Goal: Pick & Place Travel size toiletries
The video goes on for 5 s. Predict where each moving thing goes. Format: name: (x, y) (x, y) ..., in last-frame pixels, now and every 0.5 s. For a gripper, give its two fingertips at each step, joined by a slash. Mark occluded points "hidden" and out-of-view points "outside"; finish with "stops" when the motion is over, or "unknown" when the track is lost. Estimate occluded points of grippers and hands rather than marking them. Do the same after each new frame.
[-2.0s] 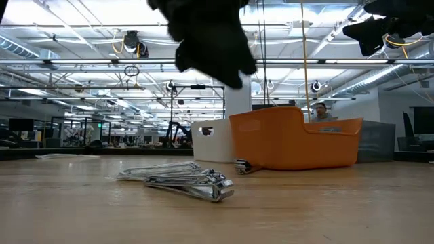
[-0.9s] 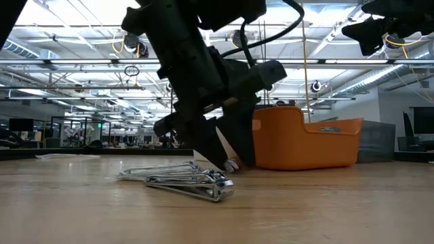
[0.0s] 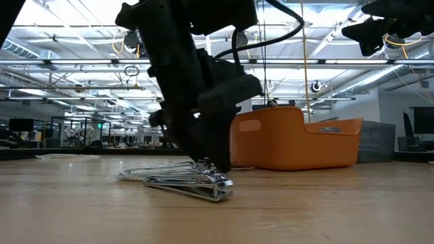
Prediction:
silver nail clipper: (225, 166) (226, 167) (238, 128) (256, 71) (272, 94) hidden hidden hidden hidden hidden hidden
silver nail clipper: (159, 171) (159, 171) (159, 171) (159, 171) (159, 171) (159, 171) (159, 172) (159, 172) (158, 172) (180, 172) (212, 140)
robot's left gripper: (199, 176)/(215, 179) (203, 176)/(212, 178) (195, 155)/(198, 155) (240, 70)/(243, 69) (266, 97)/(272, 93) (263, 100)/(272, 93) (231, 97)/(236, 86) (187, 134)/(182, 136) (190, 167)/(183, 171) (200, 183)/(198, 188) (225, 154)/(225, 155)

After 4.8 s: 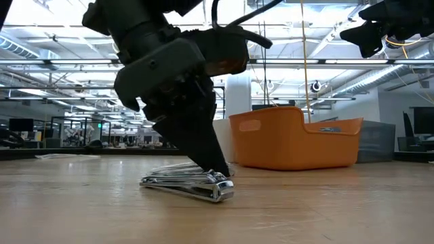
silver nail clipper: (192, 171) (235, 105) (285, 47) hidden hidden hidden hidden hidden hidden hidden hidden
large chrome nail clipper: (190, 188) (190, 188) (190, 188) (190, 188) (190, 188) (190, 188) (190, 188) (190, 187) (161, 161) (245, 90) (296, 47)
silver nail clipper: (186, 180) (186, 180) (186, 180) (186, 180) (186, 180) (186, 180) (186, 180) (186, 180) (163, 156) (245, 89) (294, 48)
robot's left gripper: (207, 183)/(206, 184) (244, 110)/(244, 110) (307, 26)/(309, 24) (299, 89)/(302, 88) (294, 87)/(306, 80) (257, 22)/(248, 8) (194, 103)/(167, 96) (195, 195)/(174, 206) (177, 164)/(172, 163) outside (297, 82)/(301, 80)

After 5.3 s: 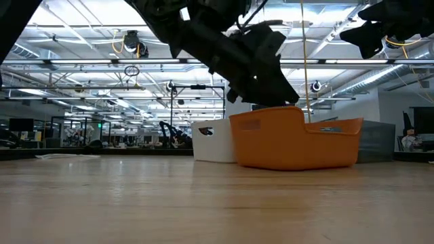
robot's left gripper: (287, 101)/(297, 95) outside (131, 13)/outside (106, 46)/(93, 31) (111, 64)/(100, 50) stops
robot's right gripper: (359, 17)/(341, 36) (359, 17)/(341, 36) (349, 25)/(336, 40) (356, 7)/(342, 25) (354, 26)/(340, 40) (344, 68)/(335, 75) (343, 63)/(334, 75) stops

